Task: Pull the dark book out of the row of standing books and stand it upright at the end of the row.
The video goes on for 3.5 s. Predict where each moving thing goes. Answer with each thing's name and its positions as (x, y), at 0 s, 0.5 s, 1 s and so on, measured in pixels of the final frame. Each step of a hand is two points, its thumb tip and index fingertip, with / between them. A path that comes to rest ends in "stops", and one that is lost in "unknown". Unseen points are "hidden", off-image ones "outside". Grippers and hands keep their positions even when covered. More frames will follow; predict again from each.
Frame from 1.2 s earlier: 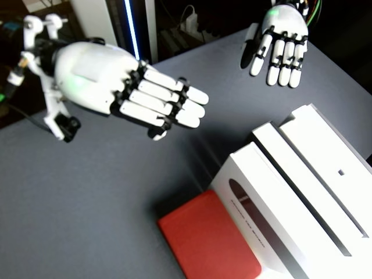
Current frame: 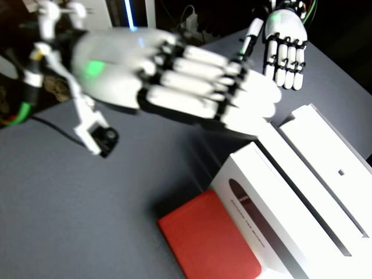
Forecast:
dark "Let It Be" book: (287, 193) (287, 193) (282, 184) (270, 162) (236, 123) (208, 116) (202, 127) (202, 128)
left white robot hand: (218, 113)/(279, 96) (235, 119)/(294, 138) (229, 105)/(284, 123) (214, 71)/(263, 76) (183, 58)/(225, 53) (162, 53)/(187, 58) (148, 53)/(186, 38) (134, 95)/(187, 21)
right white robot hand: (240, 59)/(267, 82) (241, 59)/(269, 81) (242, 59)/(269, 81) (243, 59)/(271, 80) (245, 58)/(276, 79) (246, 60)/(274, 80) (247, 61)/(276, 79) (249, 52)/(285, 65)

